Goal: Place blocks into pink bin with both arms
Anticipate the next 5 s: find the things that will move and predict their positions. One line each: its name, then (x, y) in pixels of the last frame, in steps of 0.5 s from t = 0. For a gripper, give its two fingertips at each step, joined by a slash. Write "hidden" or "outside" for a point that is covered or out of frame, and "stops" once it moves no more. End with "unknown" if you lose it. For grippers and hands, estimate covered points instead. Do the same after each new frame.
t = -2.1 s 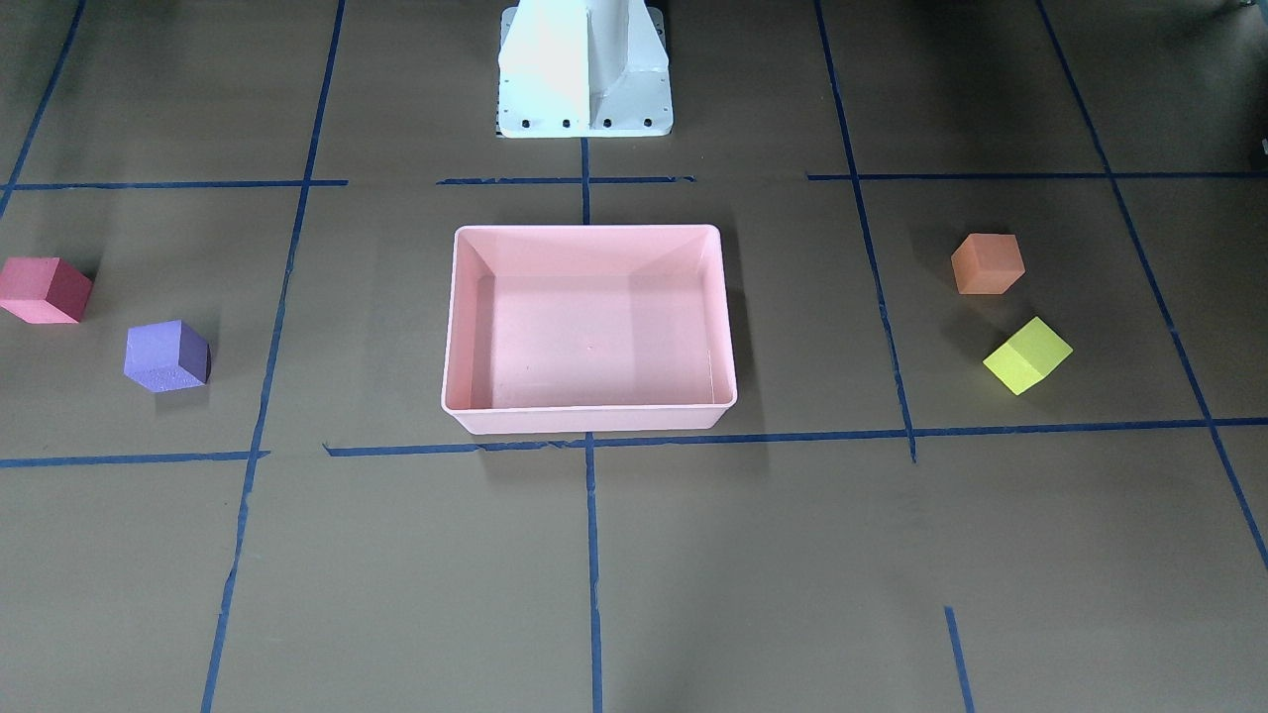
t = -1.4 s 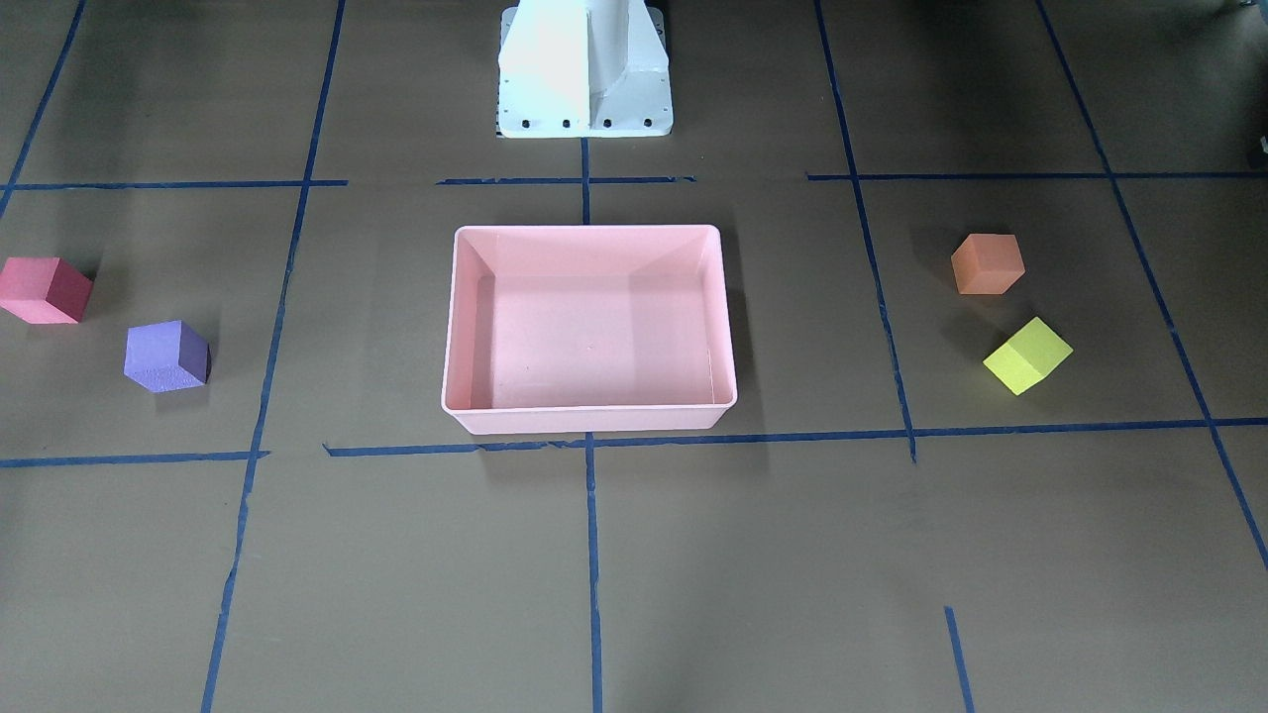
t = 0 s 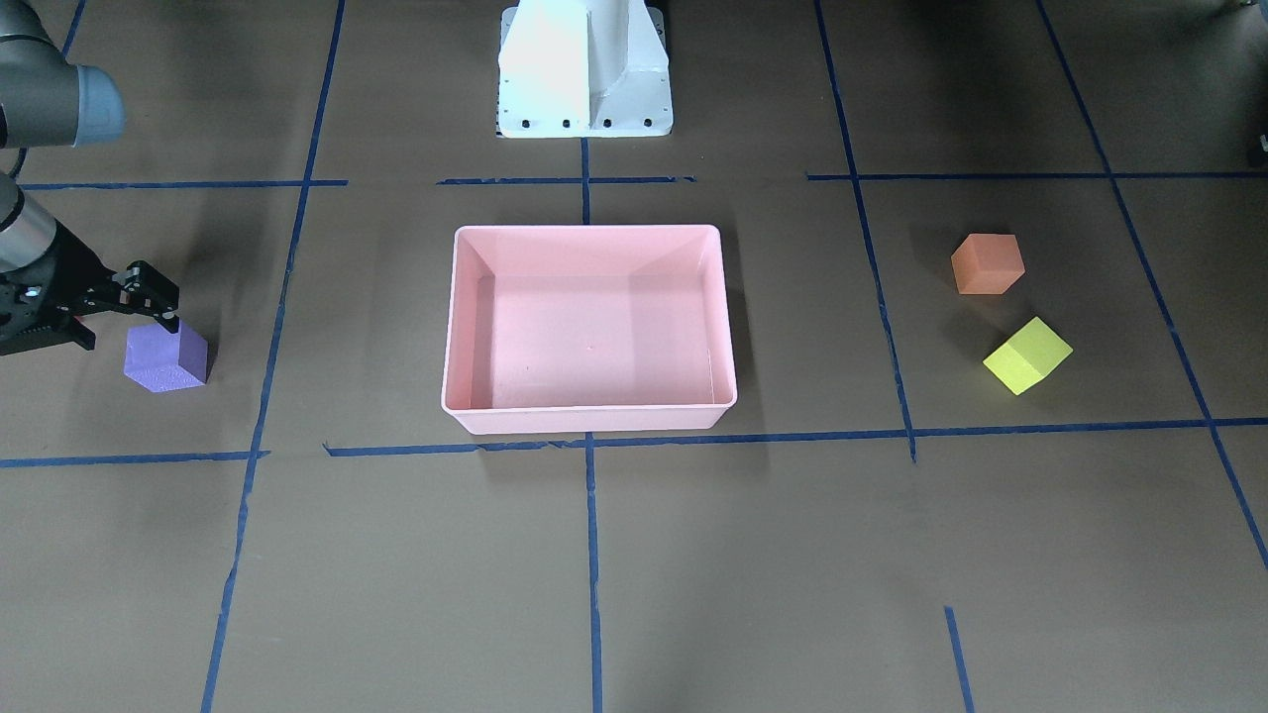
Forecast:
purple block: (166, 356) (166, 356) (178, 359) (243, 353) (374, 308) (506, 263) (532, 280) (535, 295) stops
robot's left gripper: outside/(1250, 163) outside/(1250, 163) outside/(1250, 163) outside/(1251, 163) outside/(1255, 173) outside/(1262, 197) outside/(1200, 228) (1189, 288)/(1119, 279) (1125, 303)/(1069, 321) (1073, 316)/(1023, 344) (1059, 329)/(1009, 358)
robot's right gripper: (174, 328)/(97, 344) (200, 345)/(125, 360) (212, 353)/(151, 366) (273, 359)/(223, 368) (412, 311)/(361, 313) (545, 260)/(497, 258) (582, 248)/(510, 244) (537, 275)/(460, 274) (424, 320)/(339, 327) (296, 349)/(203, 367) (268, 353)/(174, 373)

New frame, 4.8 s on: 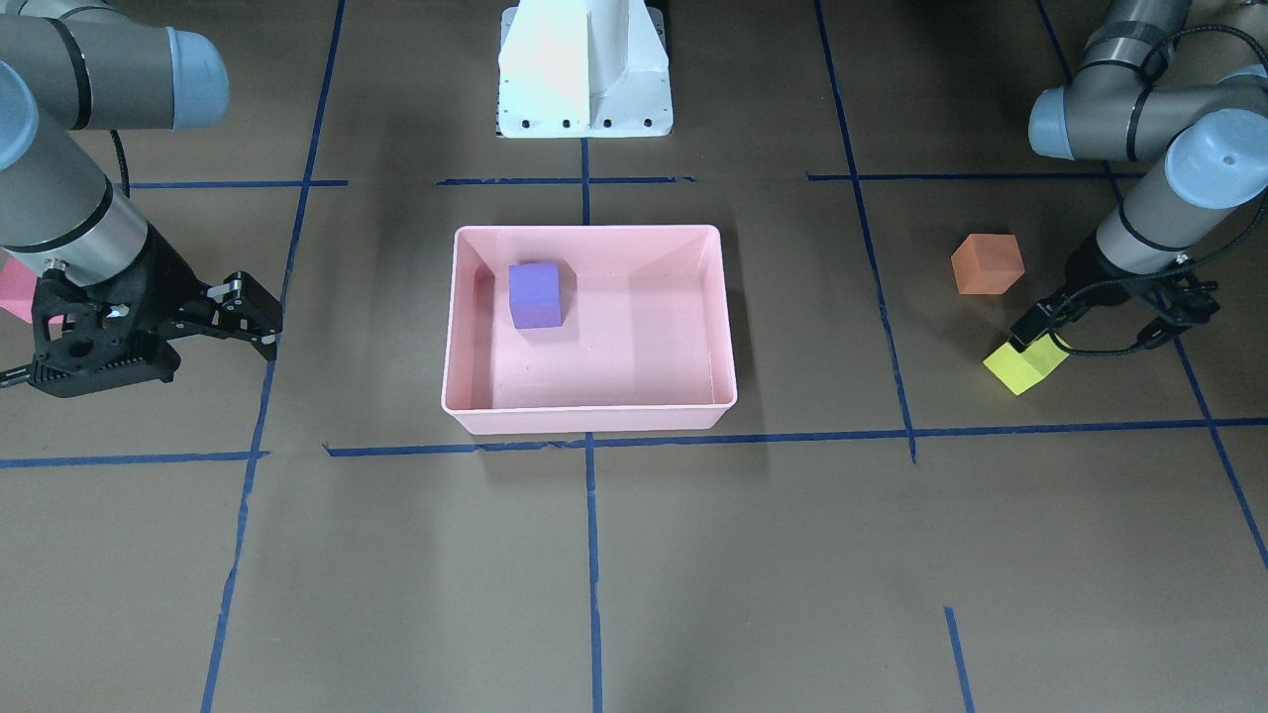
yellow block: (1028, 355) (1029, 350) (1030, 346) (1025, 343) (1017, 341) (932, 344) (833, 348) (722, 360) (622, 370) stops
robot's left gripper: (1064, 323)/(1014, 351) (1056, 336)/(1006, 365) (1056, 339)/(1006, 368) (1045, 349)/(998, 373) (1025, 355)/(992, 369) (969, 365)/(931, 372) (834, 363)/(789, 364) (708, 327)/(650, 328) (695, 311)/(619, 310) stops
robot's right gripper: (271, 353)/(176, 373) (267, 353)/(172, 373) (264, 355)/(169, 375) (260, 355)/(165, 375) (259, 353)/(164, 372) (207, 328)/(112, 349) (83, 302)/outside (23, 260)/outside (6, 254)/outside (46, 270)/outside (74, 276)/(1, 283)

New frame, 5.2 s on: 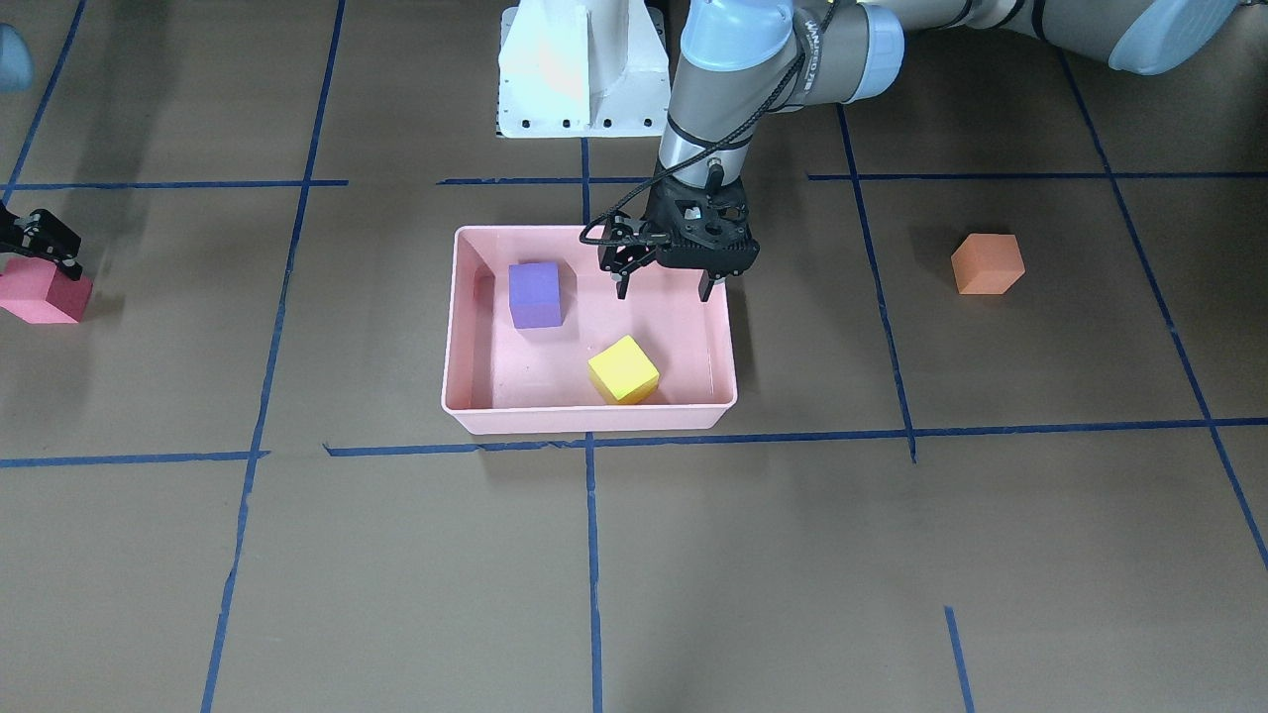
red block: (44, 289) (71, 298) (129, 302) (262, 293) (395, 284) (465, 298) (525, 316) (578, 331) stops
robot's left gripper: (693, 306)/(618, 304) (696, 305)/(620, 302) (755, 285)/(679, 274) (885, 276)/(808, 255) (1049, 262)/(969, 239) (1089, 241)/(1012, 224) (1087, 232)/(1014, 228) (1044, 246)/(978, 245) (1032, 257)/(968, 255) (1025, 262)/(964, 261) (1009, 274)/(959, 274)
robot's right gripper: (76, 277)/(3, 285) (90, 289)/(40, 298) (135, 293)/(85, 304) (236, 287)/(181, 292) (427, 274)/(374, 273) (549, 263)/(497, 259) (572, 260)/(495, 257) (551, 264)/(472, 262) (530, 257)/(451, 256) stops

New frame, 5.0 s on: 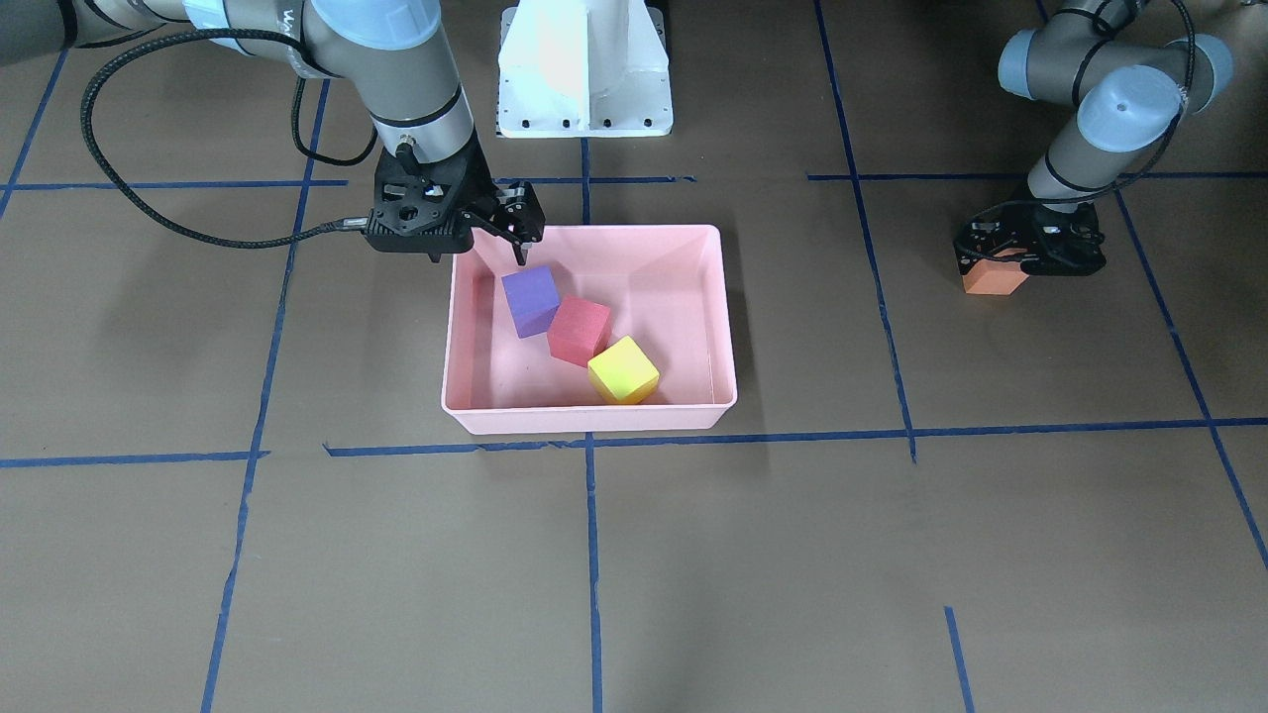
orange block: (995, 265) (968, 255) (911, 246) (776, 242) (704, 261) (681, 298) (662, 329) stops
robot's left gripper: (1010, 274)/(959, 274) (984, 269)/(943, 266) (930, 256)/(883, 250) (801, 242)/(749, 239) (701, 254)/(634, 255) (785, 265)/(705, 255) (1023, 303)/(935, 279) outside/(1211, 255) outside outside outside
robot's right gripper: (520, 258)/(442, 256) (518, 252)/(439, 251) (469, 259)/(387, 262) (330, 288)/(240, 302) (163, 295)/(67, 319) outside outside outside outside stops

